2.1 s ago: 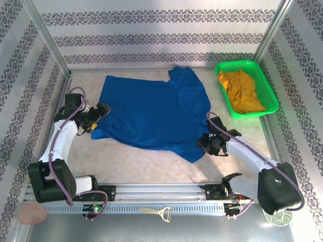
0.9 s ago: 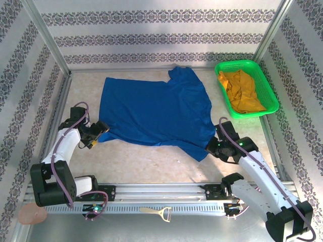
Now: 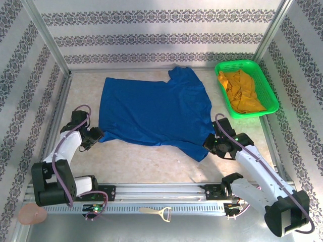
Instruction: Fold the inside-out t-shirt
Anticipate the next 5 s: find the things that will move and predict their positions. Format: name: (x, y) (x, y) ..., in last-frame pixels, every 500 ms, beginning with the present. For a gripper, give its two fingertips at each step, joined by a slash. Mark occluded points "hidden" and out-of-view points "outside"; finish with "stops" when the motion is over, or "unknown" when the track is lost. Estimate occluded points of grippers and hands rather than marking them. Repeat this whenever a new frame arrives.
robot's left gripper: (93, 143)/(101, 137) (95, 146)/(103, 140) (99, 138)/(100, 137) (95, 125)/(95, 125) (91, 135)/(102, 126) (94, 131)/(103, 124) (97, 129)/(102, 126) (97, 121)/(97, 121) (88, 114)/(89, 114) (84, 125)/(84, 125) (86, 128)/(86, 128)
robot's right gripper: (207, 146)/(207, 147) (206, 146)/(206, 146) (206, 143)/(206, 144) (208, 135)/(208, 136) (209, 140)/(210, 140) (208, 140)/(208, 140) (208, 140)/(208, 140) (208, 138)/(208, 138) (209, 127)/(209, 127) (210, 125)/(211, 125) (209, 118)/(209, 118)

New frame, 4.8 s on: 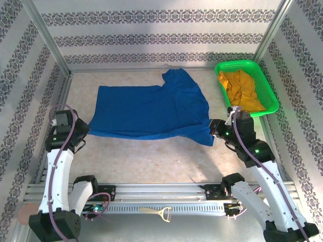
blue t-shirt: (155, 110) (156, 111) (157, 109) (157, 109) (157, 109) (157, 109) (157, 109) (157, 110) (158, 110) (159, 115) (159, 117)
robot's left gripper: (83, 129)/(83, 129) (89, 121)/(89, 120) (93, 112)/(94, 111) (90, 107)/(99, 99) (101, 133)/(109, 123) (102, 135)/(110, 125) (101, 134)/(109, 125) (100, 135)/(108, 125) (102, 133)/(110, 123) (100, 141)/(108, 130) (94, 131)/(104, 119)
robot's right gripper: (211, 123)/(212, 123) (205, 111)/(205, 111) (201, 97)/(203, 98) (205, 105)/(214, 109) (201, 134)/(211, 138) (201, 131)/(211, 135) (212, 132)/(213, 132) (210, 129)/(219, 132) (211, 138)/(212, 139) (215, 143)/(216, 144) (210, 114)/(217, 117)

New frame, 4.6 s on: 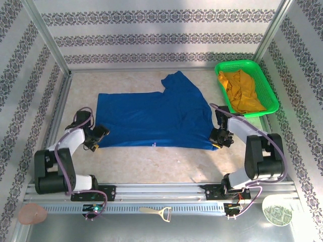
blue t-shirt: (159, 116) (159, 117) (159, 117) (159, 117) (159, 117) (159, 117) (159, 117) (159, 119) (158, 122) (158, 123) (157, 126)
robot's left gripper: (98, 145)/(107, 134) (96, 127)/(106, 115) (104, 123)/(114, 113) (108, 126)/(118, 115) (108, 123)/(118, 113) (108, 123)/(118, 113) (111, 123)/(121, 112) (114, 126)/(124, 115) (111, 133)/(122, 121) (110, 133)/(121, 121) (109, 137)/(120, 125)
robot's right gripper: (216, 145)/(217, 145) (204, 107)/(211, 110) (183, 108)/(191, 108) (185, 113)/(192, 111) (191, 118)/(191, 118) (191, 112)/(191, 112) (191, 114)/(200, 117) (197, 131)/(204, 136) (197, 126)/(198, 126) (184, 123)/(185, 124) (197, 132)/(197, 132)

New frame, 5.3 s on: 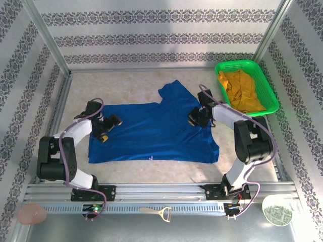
robot's left gripper: (108, 137)/(120, 124) (102, 105)/(113, 94) (93, 102)/(105, 91) (94, 101)/(105, 90) (94, 101)/(106, 90) (95, 104)/(106, 93) (90, 102)/(102, 91) (89, 102)/(101, 91) (88, 101)/(100, 90) (87, 100)/(99, 91) (90, 106)/(100, 100)
robot's right gripper: (191, 122)/(191, 122) (181, 80)/(189, 85) (177, 74)/(185, 78) (175, 79)/(182, 83) (173, 80)/(177, 83) (183, 89)/(183, 89) (181, 75)/(190, 79) (180, 84)/(188, 86) (181, 87)/(183, 88) (181, 88)/(181, 88) (181, 79)/(181, 79)

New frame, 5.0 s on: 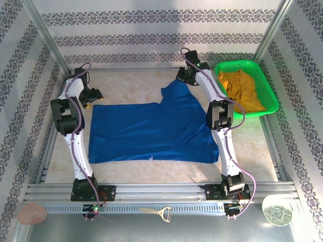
blue t-shirt: (156, 129) (156, 129) (156, 129) (156, 130) (156, 133) (155, 137) (155, 140) stops
robot's left gripper: (90, 106)/(100, 101) (95, 106)/(99, 104) (99, 103)/(99, 103) (98, 105)/(98, 105) (91, 111)/(91, 111) (89, 119)/(90, 119) (89, 124)/(90, 124) (86, 129)/(92, 122) (105, 127)/(112, 120) stops
robot's right gripper: (181, 79)/(181, 79) (182, 79)/(182, 79) (182, 77)/(183, 77) (189, 83)/(189, 83) (198, 95)/(198, 95) (200, 116)/(200, 116) (206, 127)/(207, 128) (205, 133)/(213, 137) (182, 117)/(191, 120) (178, 122)/(186, 124) (183, 127)/(183, 127)

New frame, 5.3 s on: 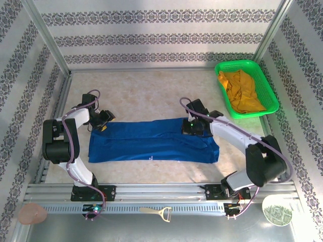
robot's left gripper: (106, 126)/(113, 120) (106, 125)/(113, 118) (106, 121)/(113, 114) (104, 114)/(112, 107) (105, 127)/(112, 120) (106, 120)/(113, 113) (108, 116)/(115, 108) (108, 119)/(115, 111) stops
robot's right gripper: (184, 131)/(184, 131) (187, 140)/(194, 143) (190, 144)/(193, 146) (195, 135)/(198, 137) (188, 133)/(192, 135) (195, 127)/(200, 132) (198, 105)/(206, 110) (197, 111)/(202, 114) (200, 118)/(201, 118) (204, 120)/(210, 125) (199, 126)/(199, 127)

